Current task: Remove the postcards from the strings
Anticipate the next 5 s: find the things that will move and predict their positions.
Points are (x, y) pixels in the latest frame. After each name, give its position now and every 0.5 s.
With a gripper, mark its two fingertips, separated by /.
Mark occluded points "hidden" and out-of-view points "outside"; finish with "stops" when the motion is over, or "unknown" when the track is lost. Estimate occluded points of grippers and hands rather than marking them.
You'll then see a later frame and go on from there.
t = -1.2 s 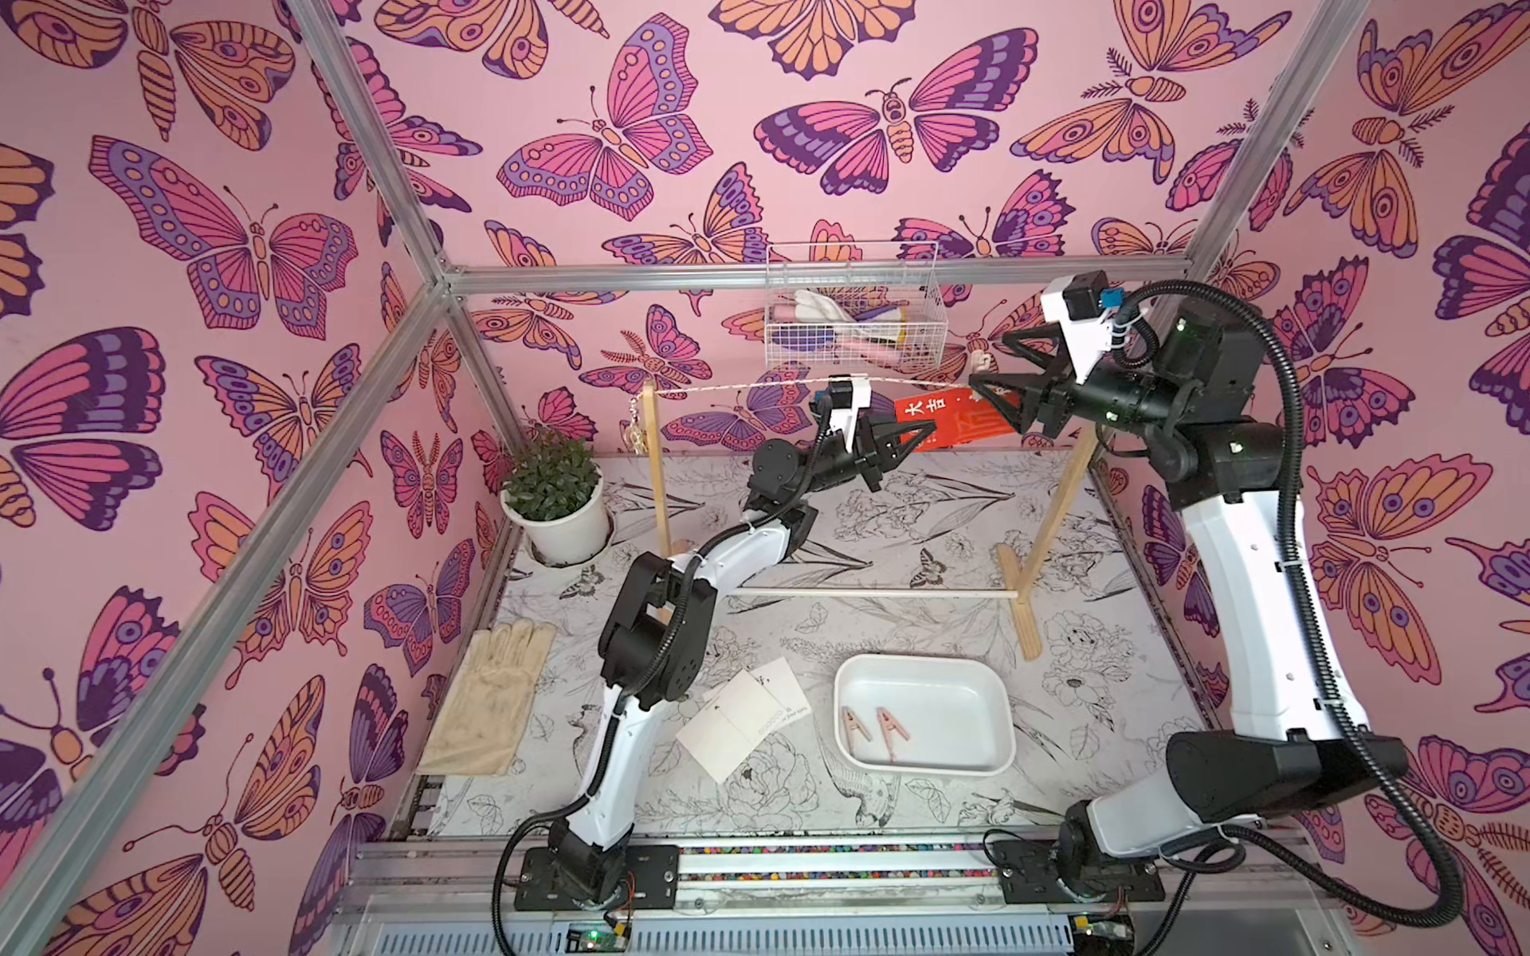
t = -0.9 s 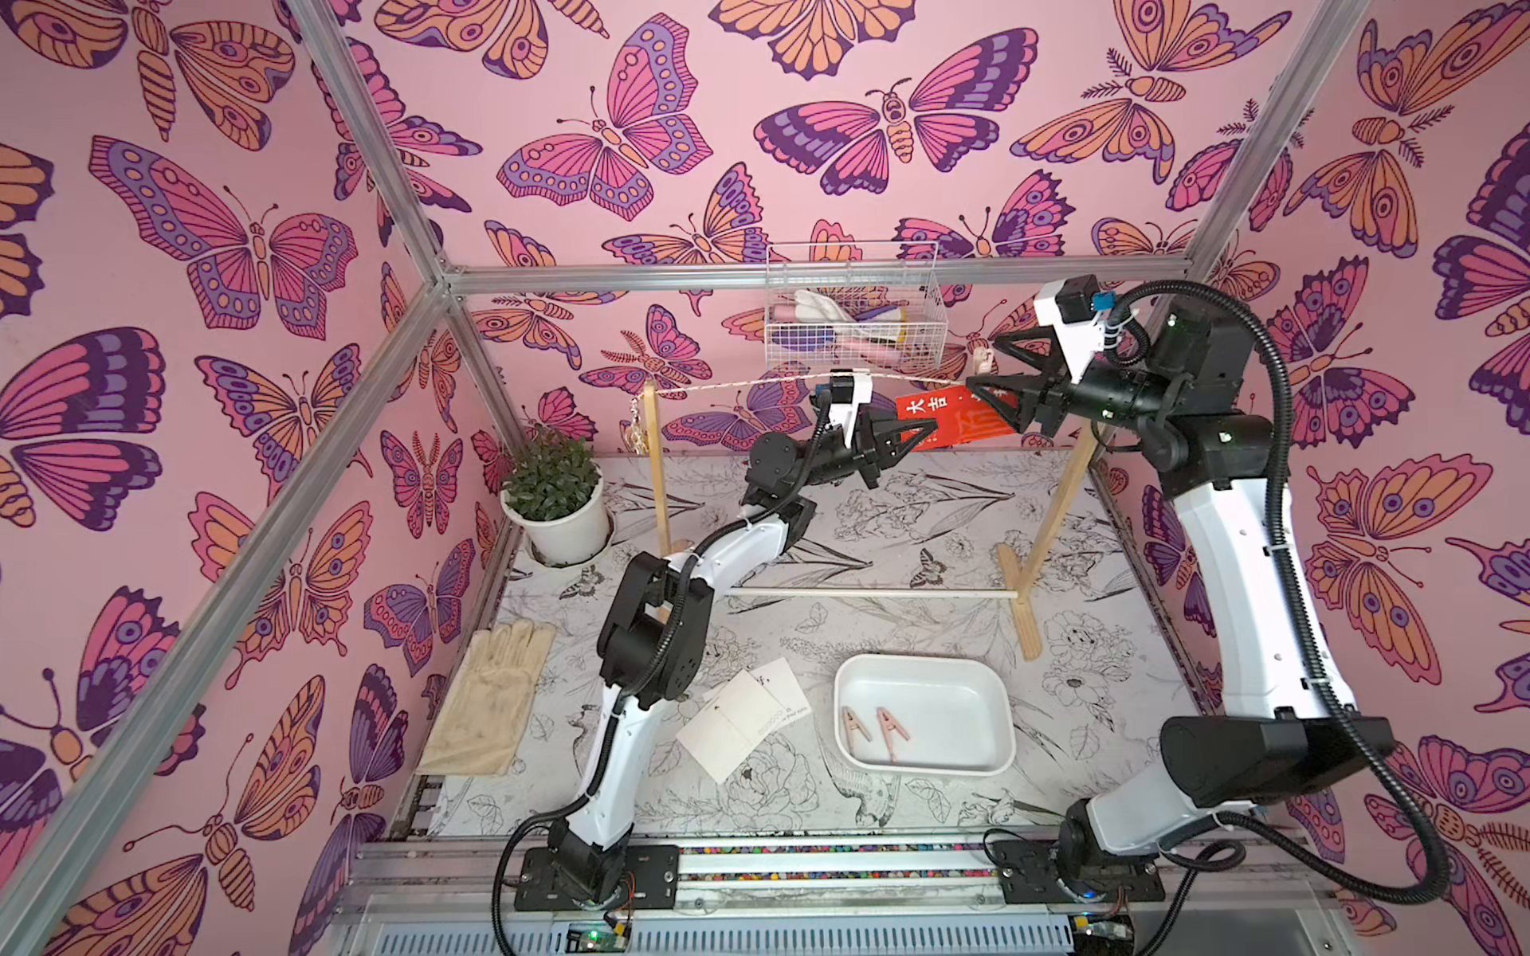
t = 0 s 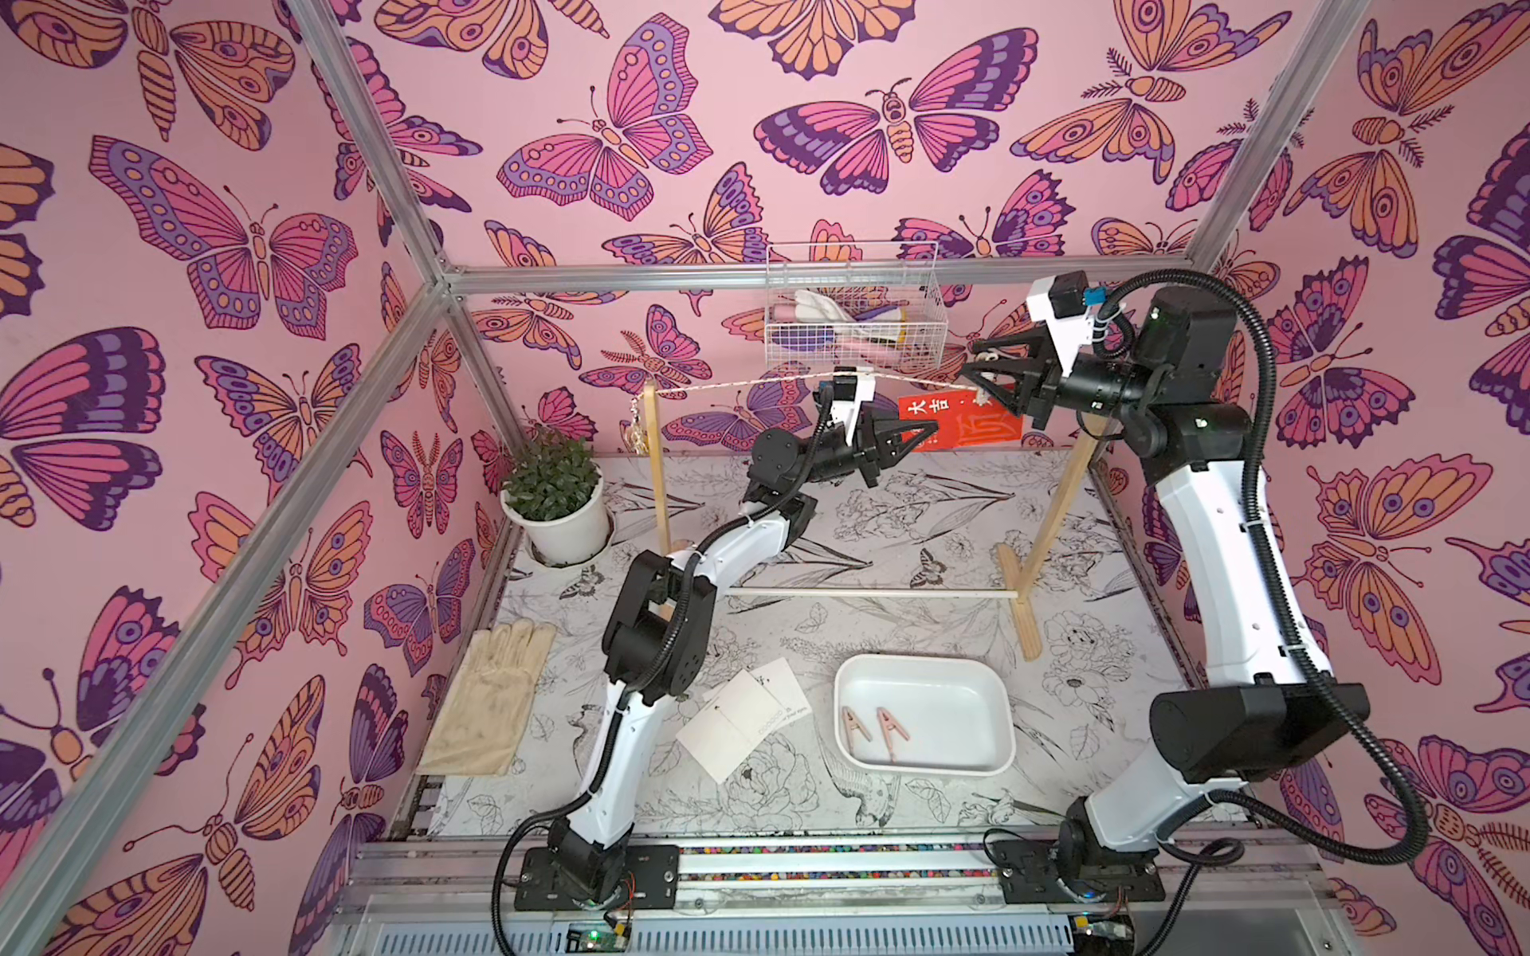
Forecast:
red postcard: (961, 421) (959, 421) (958, 435) (959, 481) (939, 558) (883, 647) (744, 706) (742, 716) (756, 719) stops
pale pink clothespin: (985, 378) (986, 378) (989, 375) (999, 351) (1022, 439) (1032, 551) (990, 631) (977, 659) (948, 692) (917, 724) (906, 731)
robot's left gripper: (939, 423)/(940, 424) (940, 424)/(940, 425) (937, 443)/(937, 444) (937, 483)/(937, 485) (942, 553)/(942, 555) (854, 634)/(854, 635) (725, 712)/(727, 712) (688, 725)/(737, 702) (653, 615)/(716, 607) (612, 547)/(687, 550) (571, 538)/(643, 528)
robot's right gripper: (963, 367)/(973, 348) (967, 357)/(972, 348) (972, 350)/(977, 341) (986, 326)/(995, 316) (997, 388)/(1008, 376) (1017, 520)/(1027, 510) (978, 604)/(986, 598) (968, 623)/(976, 618) (917, 675)/(925, 671) (909, 689)/(937, 677) (931, 610)/(976, 593)

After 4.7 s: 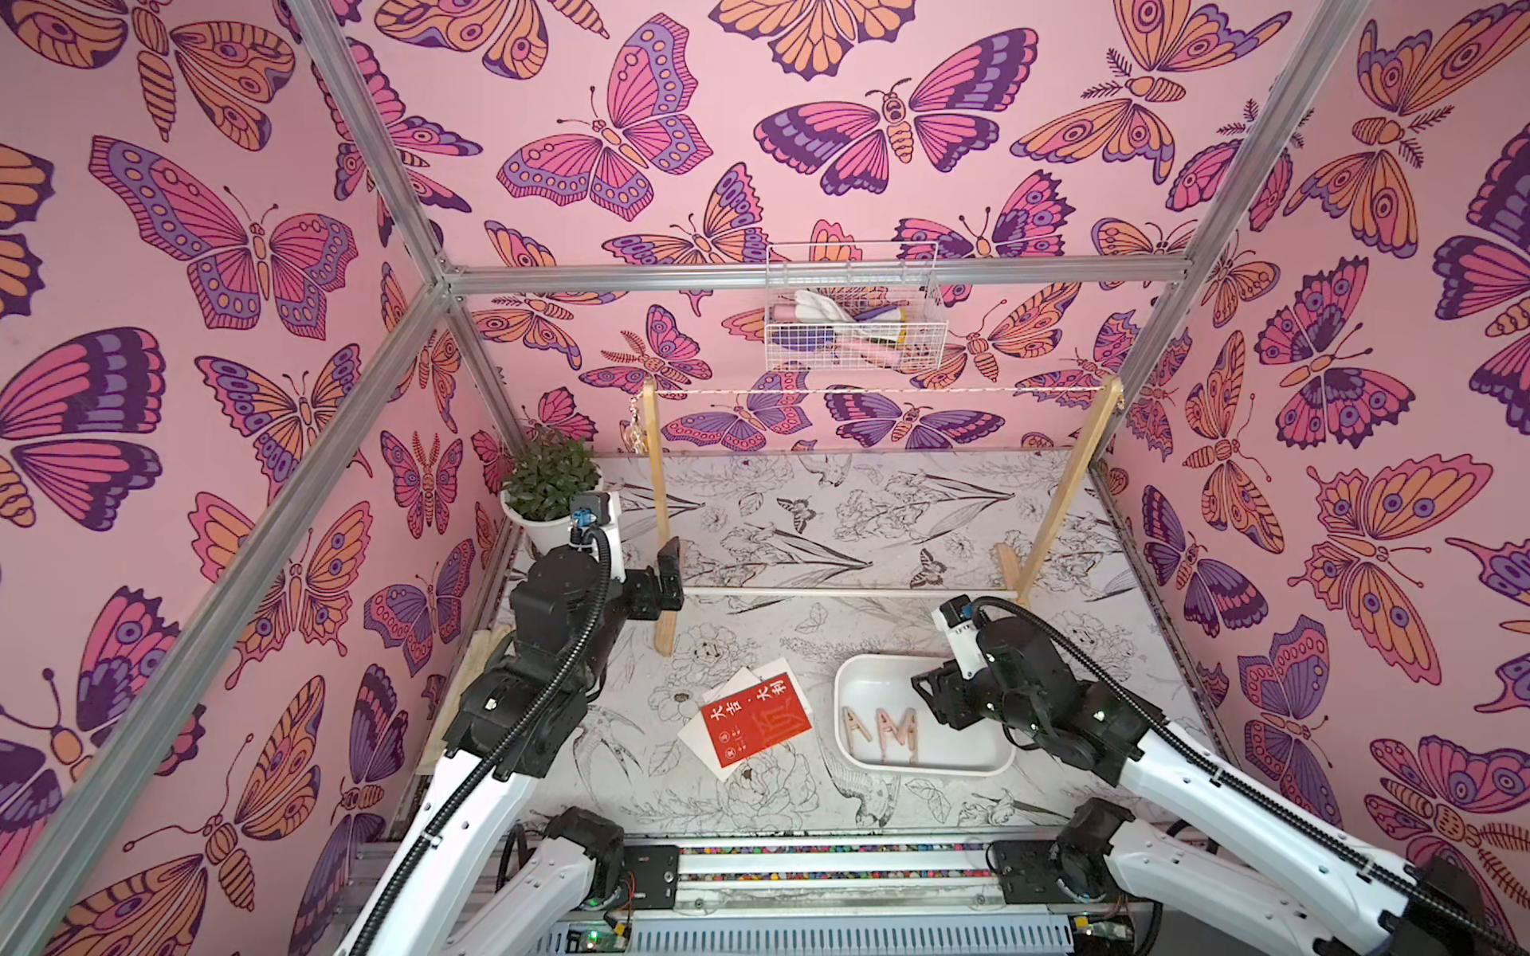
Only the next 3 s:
robot's left gripper: (599, 538)/(675, 540) (552, 588)/(616, 567) (557, 614)/(614, 594) (596, 577)/(652, 574) (608, 594)/(664, 594) stops
robot's right gripper: (913, 682)/(945, 668) (970, 574)/(1022, 565) (1048, 615)/(1095, 626) (1021, 570)/(1063, 575) (1010, 583)/(1058, 590) stops

